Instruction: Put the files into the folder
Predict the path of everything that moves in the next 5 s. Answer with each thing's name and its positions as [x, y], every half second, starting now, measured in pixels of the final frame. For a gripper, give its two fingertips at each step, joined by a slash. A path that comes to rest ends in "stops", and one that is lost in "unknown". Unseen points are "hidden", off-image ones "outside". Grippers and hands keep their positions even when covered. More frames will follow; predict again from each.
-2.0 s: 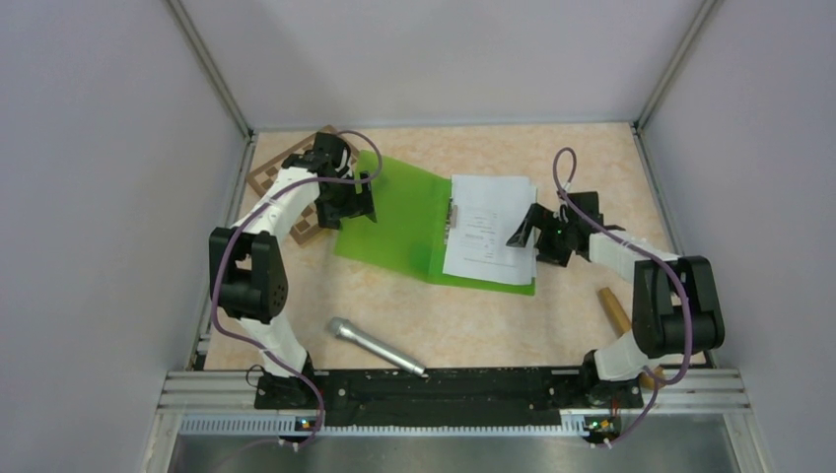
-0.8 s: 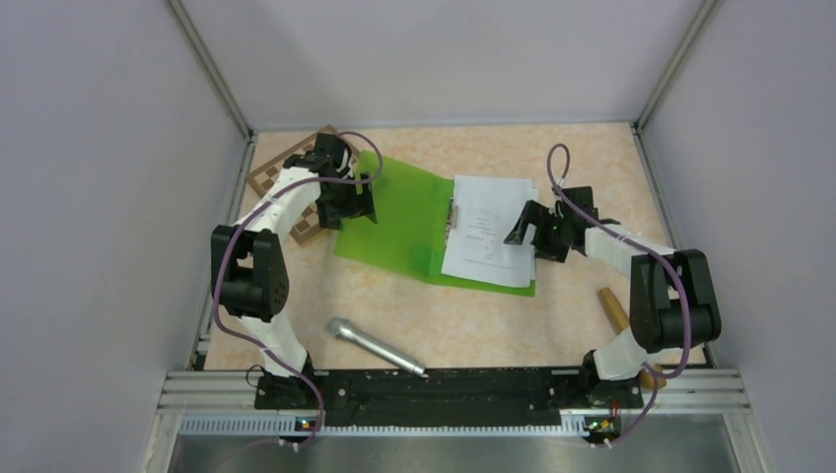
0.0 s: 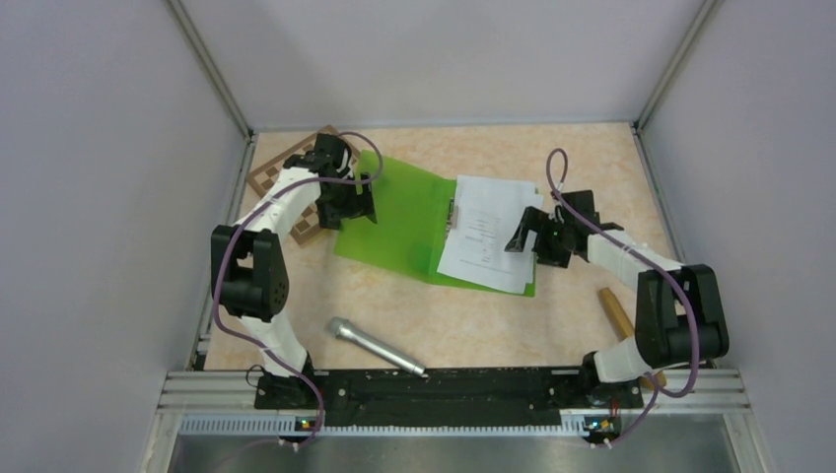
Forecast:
robot's right gripper: [506, 248]/[536, 260] [521, 195]/[550, 210] [512, 190]/[537, 207] [507, 178]/[532, 194] [500, 156]/[525, 171] [490, 167]/[516, 180] [491, 171]/[517, 185] [496, 153]/[525, 166] [509, 252]/[546, 255] [454, 306]/[486, 300] [444, 296]/[476, 294]

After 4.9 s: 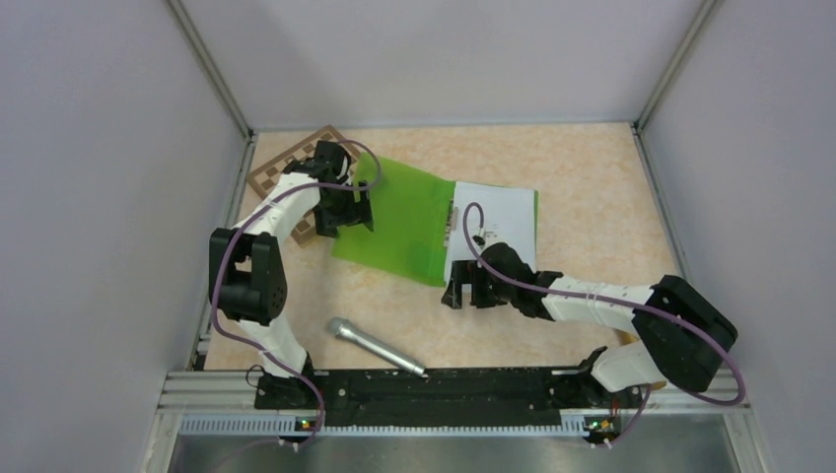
robot's left gripper: [340, 237]/[372, 229] [340, 236]/[371, 229] [340, 236]/[371, 229] [341, 237]/[372, 229] [341, 237]/[372, 229] [341, 236]/[372, 229] [341, 236]/[372, 229] [341, 237]/[373, 229] [342, 234]/[373, 228] [344, 197]/[379, 192] [415, 197]/[442, 193]
robot's right gripper: [443, 299]/[475, 296] [443, 289]/[476, 287] [461, 274]/[495, 271] [512, 253]/[546, 264] [503, 262]/[534, 271] [501, 267]/[533, 275] [512, 251]/[546, 259] [511, 209]/[542, 220] [506, 207]/[536, 217] [515, 178]/[551, 185] [511, 225]/[528, 229]

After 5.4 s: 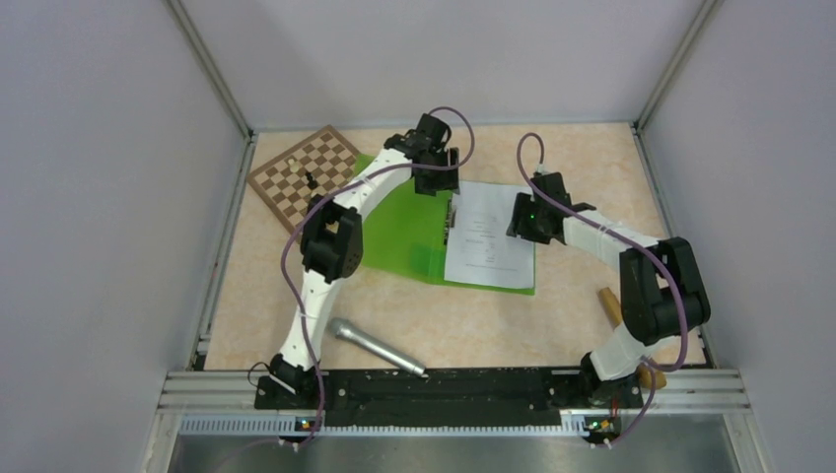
robot's left gripper: [436, 194]/[458, 192] [441, 198]/[455, 199] [444, 200]/[448, 201] [440, 197]/[444, 197] [436, 207]/[441, 207] [433, 225]/[443, 226] [422, 221]/[446, 223] [370, 205]/[398, 203] [314, 242]/[344, 230] [328, 252]/[356, 239] [342, 257]/[368, 245]

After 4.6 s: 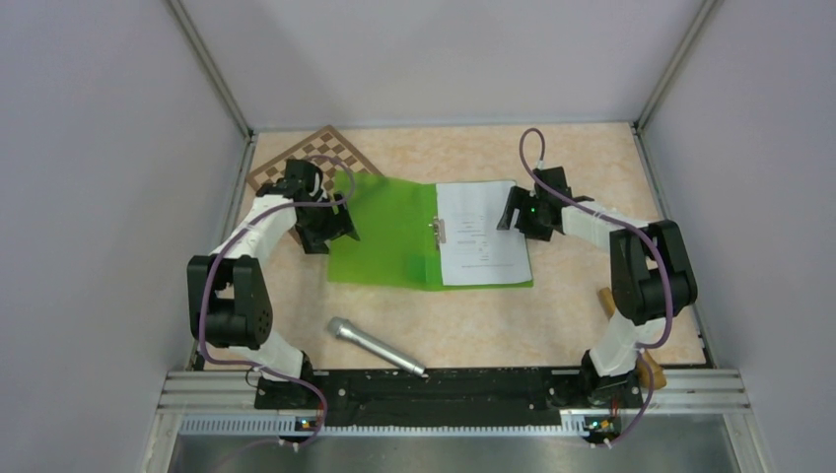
green folder: [428, 233] [431, 231] [436, 230] [447, 232] stops
robot's left gripper: [330, 251]/[358, 238] [344, 264]/[370, 252] [354, 266]/[381, 256] [374, 281]/[402, 274] [335, 233]/[368, 226] [356, 231]/[386, 223] [354, 237]/[383, 228] stops
robot's right gripper: [499, 227]/[524, 235] [502, 228]/[532, 236] [503, 199]/[538, 204] [464, 199]/[500, 198] [449, 211]/[478, 207] [440, 220]/[453, 217] [443, 225]/[450, 223] stops

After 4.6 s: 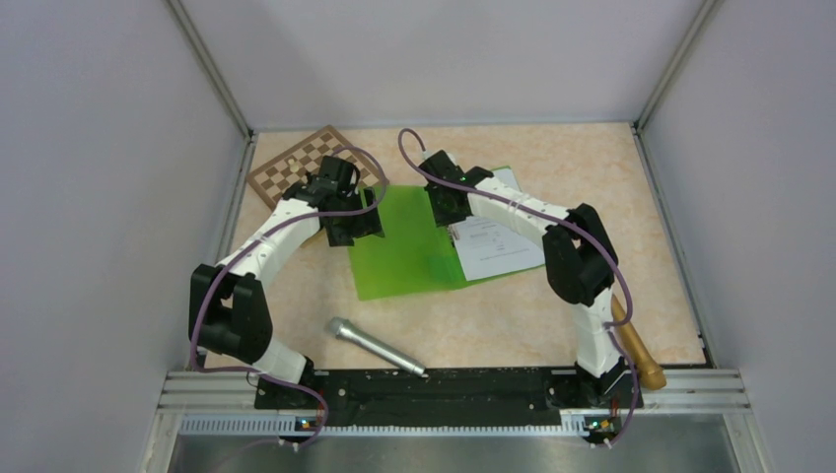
robot's left gripper: [354, 243]/[382, 234] [354, 243]/[382, 235] [355, 243]/[383, 235] [353, 243]/[381, 235] [349, 244]/[378, 235] [338, 248]/[367, 237] [342, 254]/[368, 243] [343, 256]/[369, 245] [343, 257]/[370, 246] [343, 257]/[370, 246] [349, 255]/[376, 243]
robot's right gripper: [441, 224]/[447, 222] [442, 222]/[445, 221] [444, 222]/[447, 221] [449, 232]/[451, 231] [452, 235]/[454, 235] [453, 237]/[455, 237] [453, 237]/[455, 237] [454, 237]/[455, 237] [453, 239]/[455, 238] [458, 241]/[459, 240] [462, 243]/[464, 242]

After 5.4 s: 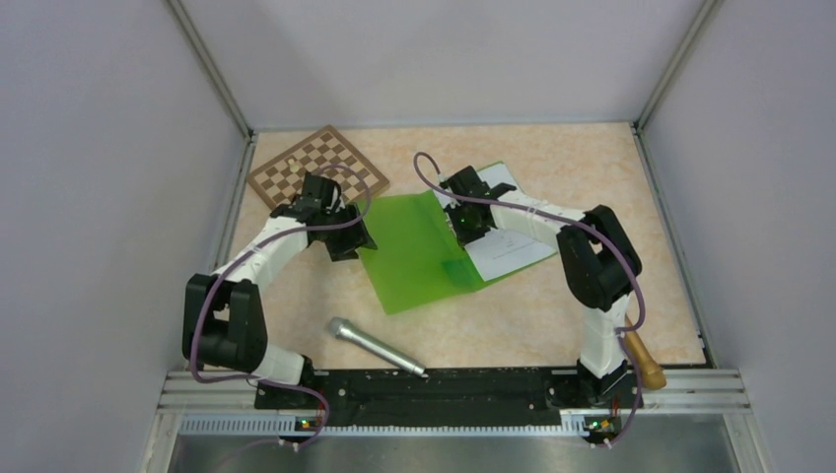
white printed paper sheets: [499, 222] [500, 222] [501, 223] [502, 223] [504, 225] [504, 225] [502, 225] [502, 224] [506, 229] [506, 235] [503, 241]
robot's left gripper: [359, 255]/[376, 246] [386, 237]/[388, 235] stops
robot's right gripper: [462, 243]/[464, 242] [461, 242]/[463, 242] [463, 242]/[465, 242] [465, 242]/[466, 242] [467, 245]/[469, 245] [468, 247]/[469, 246] [468, 247]/[469, 246] [466, 247]/[468, 246] [466, 252]/[467, 251] [455, 259]/[472, 253] [473, 236]/[502, 231]

